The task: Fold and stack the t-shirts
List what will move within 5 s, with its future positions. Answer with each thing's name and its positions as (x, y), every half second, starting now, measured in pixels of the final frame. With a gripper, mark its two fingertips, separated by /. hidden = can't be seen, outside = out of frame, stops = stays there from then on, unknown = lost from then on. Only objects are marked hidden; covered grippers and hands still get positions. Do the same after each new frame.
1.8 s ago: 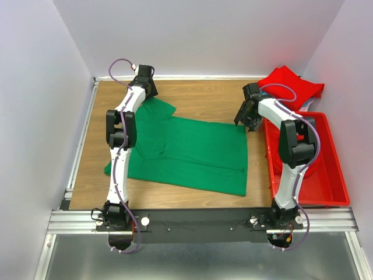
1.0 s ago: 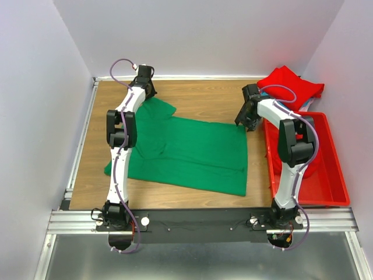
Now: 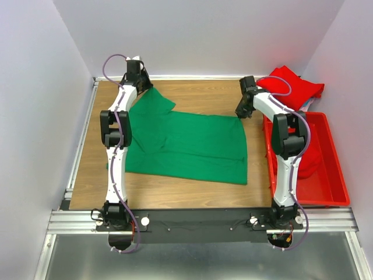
green t-shirt: (181, 142) (181, 138) (181, 143) (180, 149) (180, 152) stops
robot's left gripper: (150, 85)/(150, 85) (146, 83)/(146, 83) (145, 105)/(145, 105) (136, 112)/(136, 112) (132, 122)/(132, 122) (127, 132)/(127, 132) (123, 137)/(124, 136) (120, 128)/(127, 123) (124, 120)/(131, 115) (126, 121)/(133, 117) (130, 119)/(130, 119)
robot's right gripper: (240, 117)/(240, 117) (241, 117)/(241, 117) (243, 126)/(243, 126) (243, 136)/(243, 136) (245, 143)/(245, 143) (247, 150)/(247, 150) (246, 154)/(253, 157) (243, 146)/(251, 149) (243, 142)/(250, 144) (245, 141)/(253, 144) (248, 142)/(248, 142)

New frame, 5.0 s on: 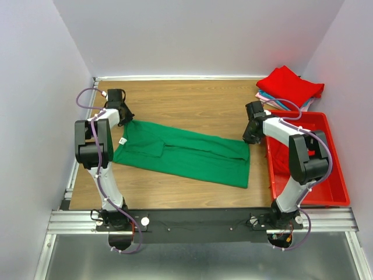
robot's left gripper: (130, 119)/(130, 119) (127, 119)/(127, 119) (123, 116)/(130, 111) (140, 122)/(149, 119) (156, 141)/(165, 141) (158, 149)/(164, 150) (160, 151)/(160, 151) (157, 151)/(157, 151) (156, 152)/(156, 152) (151, 151)/(163, 152) (145, 148)/(158, 145)
robot's right gripper: (248, 142)/(248, 142) (250, 143)/(250, 143) (246, 135)/(256, 139) (230, 143)/(240, 146) (230, 153)/(241, 157) (233, 159)/(243, 162) (233, 159)/(244, 162) (233, 159)/(244, 163) (234, 160)/(245, 163) (233, 156)/(246, 159) (227, 148)/(240, 150)

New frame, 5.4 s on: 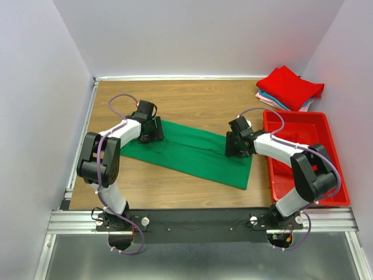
green t-shirt: (184, 150) (188, 143) (191, 144) (191, 142) (190, 140) (187, 139) (182, 141) stops
robot's left gripper: (148, 141)/(162, 139) (155, 122)/(168, 121) (159, 117)/(171, 117) (152, 121)/(165, 120) (157, 114)/(169, 113) (161, 106)/(173, 107) (165, 104)/(177, 106) (165, 94)/(178, 97) (150, 137)/(165, 138) (147, 155)/(163, 154) (153, 177)/(167, 177)
robot's right gripper: (227, 154)/(240, 155) (223, 157)/(235, 160) (219, 167)/(232, 169) (223, 164)/(236, 165) (222, 167)/(235, 168) (201, 174)/(213, 176) (184, 182)/(197, 183) (197, 185)/(212, 186) (210, 186)/(223, 186) (214, 185)/(216, 185) (215, 186)/(215, 186)

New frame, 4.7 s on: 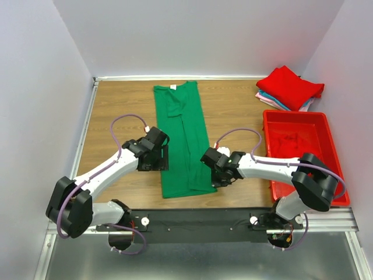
green t-shirt: (184, 141) (184, 141) (184, 141) (185, 142) (185, 142) (185, 141) (184, 135) (183, 128) (183, 121) stops
robot's left gripper: (150, 169)/(165, 169) (156, 184)/(166, 184) (164, 193)/(171, 193) (165, 197)/(171, 198) (166, 197)/(167, 197) (170, 196)/(170, 196) (173, 178)/(173, 178) (164, 153)/(164, 153) (158, 127)/(158, 127) (150, 116)/(160, 116) (151, 125)/(161, 125)
robot's right gripper: (215, 186)/(215, 186) (215, 186)/(215, 186) (216, 186)/(216, 186) (217, 187)/(217, 187) (218, 188)/(218, 188) (219, 187)/(219, 187) (212, 168)/(212, 168) (210, 143)/(210, 143) (208, 119)/(208, 119) (201, 115)/(211, 117) (196, 116)/(209, 118)

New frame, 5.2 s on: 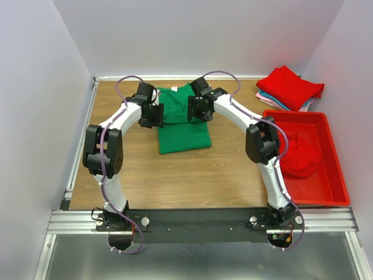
robot's left gripper: (153, 127)/(163, 127) (160, 133)/(170, 133) (161, 141)/(170, 142) (159, 140)/(169, 141) (157, 148)/(167, 148) (156, 152)/(166, 152) (155, 154)/(165, 153) (155, 153)/(165, 153) (154, 153)/(164, 152) (153, 154)/(161, 153) (157, 151)/(162, 151)
robot's right gripper: (189, 120)/(202, 121) (187, 122)/(199, 123) (186, 110)/(198, 111) (197, 105)/(210, 107) (209, 128)/(221, 130) (207, 138)/(218, 141) (209, 143)/(219, 146) (208, 145)/(216, 147) (207, 147)/(212, 149) (208, 148)/(208, 148) (208, 148)/(208, 148)

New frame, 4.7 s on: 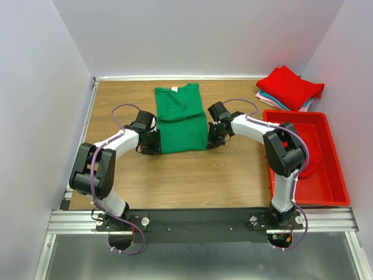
green t-shirt: (181, 119) (181, 119) (182, 121) (187, 127) (190, 138) (193, 143) (194, 141) (194, 138) (194, 135) (193, 133) (192, 132)
robot's left gripper: (154, 153)/(161, 153) (160, 152)/(162, 151) (166, 154)/(166, 154) (166, 150)/(166, 150) (171, 156)/(171, 156) (171, 158)/(171, 158) (168, 154)/(168, 154) (166, 136)/(166, 136) (167, 124)/(167, 124) (161, 126)/(164, 125) (149, 124)/(162, 120)
robot's right gripper: (208, 148)/(208, 148) (208, 148)/(208, 148) (210, 147)/(210, 147) (219, 143)/(219, 143) (224, 152)/(224, 152) (225, 146)/(225, 146) (221, 134)/(221, 134) (219, 118)/(219, 118) (219, 107)/(219, 107) (210, 105)/(218, 106) (216, 101)/(231, 105)

